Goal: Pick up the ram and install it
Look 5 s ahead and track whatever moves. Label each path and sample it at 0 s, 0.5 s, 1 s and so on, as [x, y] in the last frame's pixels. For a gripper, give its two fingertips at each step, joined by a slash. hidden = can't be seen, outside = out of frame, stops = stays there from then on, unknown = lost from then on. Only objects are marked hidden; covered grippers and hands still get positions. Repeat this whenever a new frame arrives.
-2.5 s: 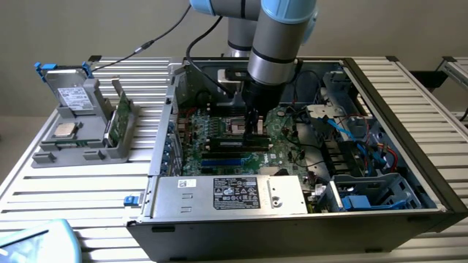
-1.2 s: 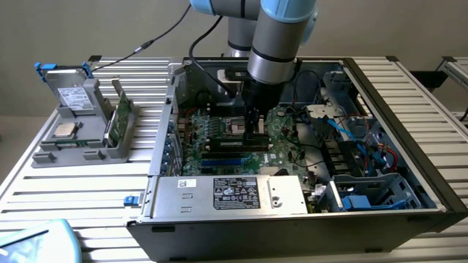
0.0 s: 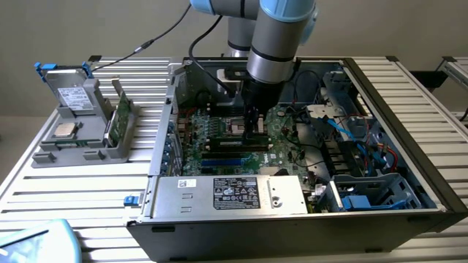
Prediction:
gripper: [247, 141]/[247, 142] [246, 141]/[247, 142] [246, 142]/[247, 143] [246, 142]/[247, 143] [246, 142]/[247, 143] [246, 142]/[247, 143] [246, 141]/[247, 145] [245, 137]/[248, 148] [243, 134]/[246, 147] [240, 131]/[242, 144] [238, 130]/[240, 143]

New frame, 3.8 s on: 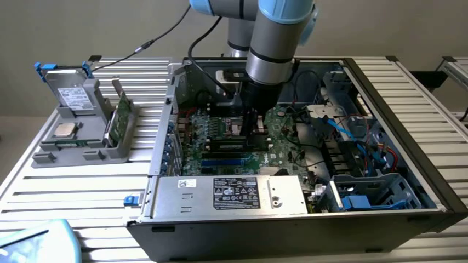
gripper: [245, 135]/[247, 149] [241, 132]/[244, 145] [238, 130]/[240, 143] [238, 131]/[240, 142] [238, 135]/[239, 139] [239, 136]/[239, 137] [239, 136]/[239, 137] [239, 136]/[239, 137] [241, 137]/[241, 137] [250, 137]/[250, 138] [255, 138]/[255, 138]

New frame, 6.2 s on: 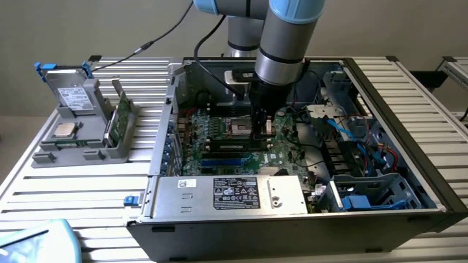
gripper: [254, 143]/[254, 143] [254, 142]/[254, 143] [253, 139]/[253, 139] [248, 138]/[248, 138] [243, 138]/[243, 138] [240, 138]/[240, 138] [239, 140]/[239, 140] [238, 142]/[238, 142] [238, 138]/[238, 138] [239, 138]/[239, 138] [242, 139]/[242, 139]

